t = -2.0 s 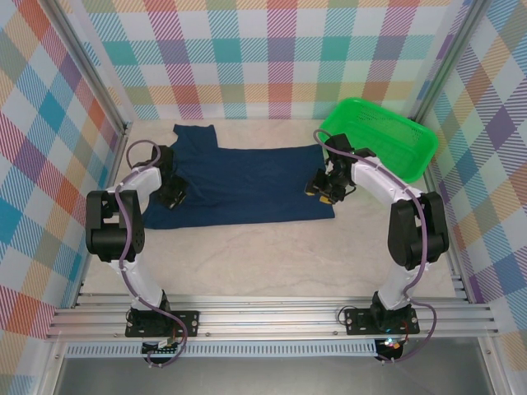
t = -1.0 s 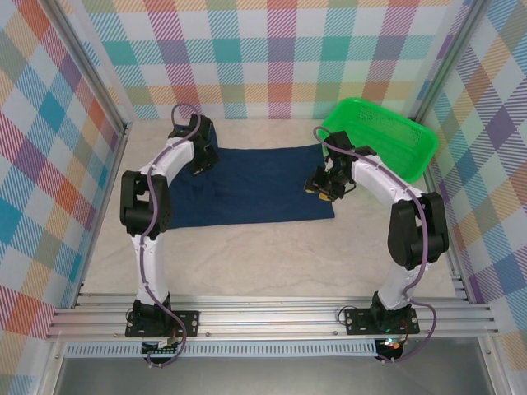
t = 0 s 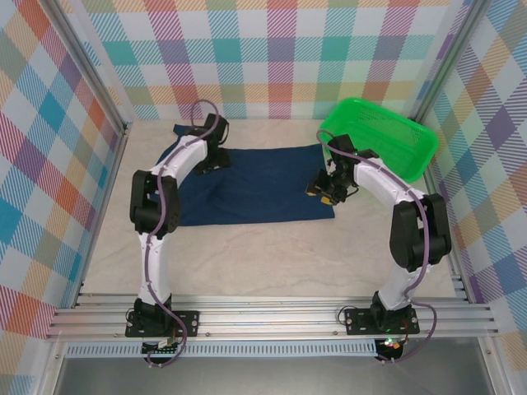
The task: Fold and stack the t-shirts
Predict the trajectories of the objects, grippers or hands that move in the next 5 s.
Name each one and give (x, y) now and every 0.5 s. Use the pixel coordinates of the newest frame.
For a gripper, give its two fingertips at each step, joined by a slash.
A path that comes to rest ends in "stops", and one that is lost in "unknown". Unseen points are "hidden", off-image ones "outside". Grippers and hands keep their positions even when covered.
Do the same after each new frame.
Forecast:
navy blue t-shirt: (236, 184) (233, 186) (231, 188) (229, 189) (229, 189) (229, 189) (229, 189) (229, 189) (229, 189) (229, 189) (232, 195)
robot's left gripper: (203, 170)/(221, 165) (156, 219)/(163, 210) (147, 231)/(150, 227) (152, 200)/(159, 192) (172, 176)/(179, 170) (174, 169)/(179, 166) (176, 170)/(179, 168) (175, 170)/(175, 170) (167, 166)/(167, 166) (157, 170)/(171, 161) (169, 212)/(173, 208)
robot's right gripper: (311, 193)/(322, 199) (321, 201)/(330, 208) (324, 213)/(331, 219) (322, 206)/(330, 210) (303, 202)/(312, 207) (304, 205)/(312, 210) (305, 206)/(313, 211) (305, 207)/(312, 211) (305, 207)/(312, 211) (307, 202)/(316, 207) (305, 202)/(313, 206)

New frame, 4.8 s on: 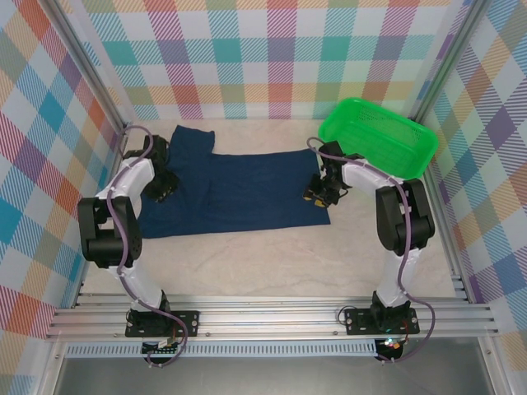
navy blue t-shirt: (229, 189) (237, 204) (246, 218) (252, 228) stops
robot's left gripper: (163, 198)/(169, 193) (166, 227)/(170, 223) (177, 248)/(182, 243) (182, 261)/(186, 256) (176, 210)/(187, 200) (185, 174)/(195, 163) (185, 161)/(195, 151) (187, 158)/(197, 150) (195, 158)/(204, 154) (199, 154)/(199, 154) (197, 152)/(198, 152)
robot's right gripper: (307, 198)/(315, 203) (308, 207)/(316, 211) (327, 244)/(335, 249) (337, 249)/(345, 255) (342, 203)/(353, 210) (339, 182)/(348, 187) (342, 187)/(346, 189) (343, 189)/(344, 189) stops

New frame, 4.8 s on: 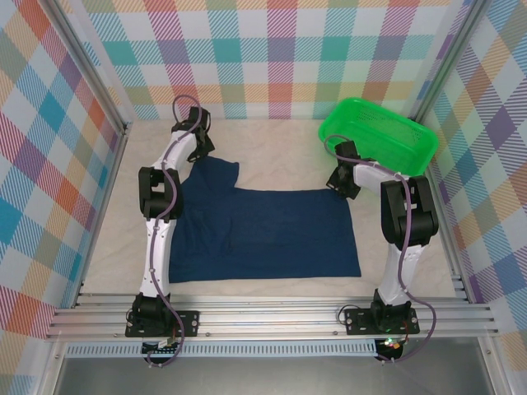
navy blue t-shirt: (253, 229) (253, 229) (253, 232) (254, 239) (254, 246) stops
robot's left gripper: (199, 154)/(199, 154) (192, 140)/(192, 140) (185, 162)/(185, 162) (159, 206)/(160, 206) (150, 229)/(150, 229) (151, 241)/(152, 241) (148, 251)/(149, 251) (157, 264)/(157, 264) (160, 267)/(160, 267) (161, 276)/(168, 270) (159, 240)/(165, 235)
robot's right gripper: (340, 189)/(340, 189) (339, 188)/(339, 188) (338, 184)/(338, 184) (343, 197)/(343, 197) (349, 215)/(349, 215) (351, 217)/(351, 217) (353, 223)/(353, 223) (355, 227)/(360, 230) (344, 217)/(347, 218) (314, 223)/(317, 224) (312, 220)/(316, 222)

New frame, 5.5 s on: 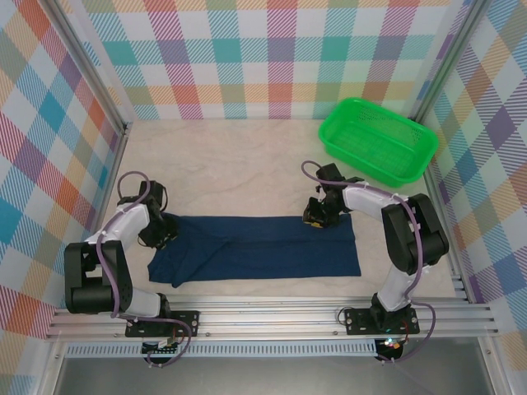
robot's left gripper: (164, 244)/(171, 239) (167, 250)/(172, 246) (168, 247)/(170, 246) (167, 243)/(170, 241) (169, 244)/(171, 243) (168, 233)/(168, 233) (166, 224)/(166, 224) (162, 228)/(176, 220) (184, 233)/(193, 227) (191, 231)/(191, 231) (201, 252)/(202, 252)

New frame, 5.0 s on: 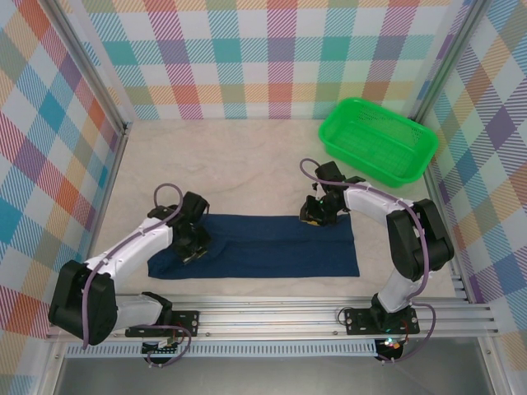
navy blue t-shirt: (254, 246) (254, 246) (254, 246) (254, 246) (254, 246) (258, 243) (267, 217) (270, 205) stops
robot's left gripper: (202, 253)/(202, 253) (208, 264)/(210, 262) (214, 268)/(223, 262) (219, 266)/(227, 260) (200, 260)/(204, 256) (202, 251)/(205, 246) (220, 194)/(224, 190) (252, 154)/(256, 150) (244, 152)/(253, 142) (224, 199)/(234, 192) (227, 288)/(240, 279)
robot's right gripper: (303, 219)/(308, 221) (303, 219)/(308, 221) (305, 221)/(310, 223) (305, 220)/(310, 222) (322, 219)/(326, 221) (329, 231)/(338, 236) (318, 245)/(325, 248) (290, 255)/(296, 261) (285, 247)/(294, 258) (305, 242)/(318, 249) (301, 272)/(312, 278)

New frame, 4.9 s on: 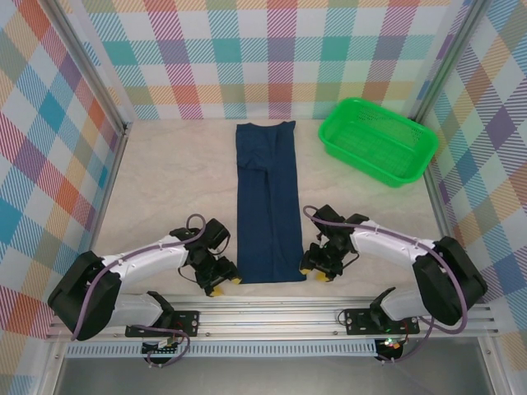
navy blue t-shirt: (269, 204) (269, 204) (269, 204) (269, 204) (269, 203) (267, 198) (266, 193) (266, 187) (265, 181) stops
robot's left gripper: (222, 292)/(236, 283) (235, 287)/(243, 281) (235, 285)/(243, 280) (241, 275)/(246, 272) (240, 277)/(242, 276) (241, 284)/(241, 284) (239, 236)/(239, 236) (238, 186)/(239, 186) (225, 193)/(233, 186) (232, 241)/(241, 231) (237, 236)/(241, 231)
robot's right gripper: (304, 272)/(315, 278) (300, 276)/(306, 279) (301, 277)/(301, 277) (302, 275)/(302, 275) (303, 276)/(303, 276) (302, 285)/(302, 285) (290, 235)/(290, 235) (288, 187)/(288, 187) (294, 184)/(303, 190) (296, 226)/(307, 234) (294, 225)/(296, 227)

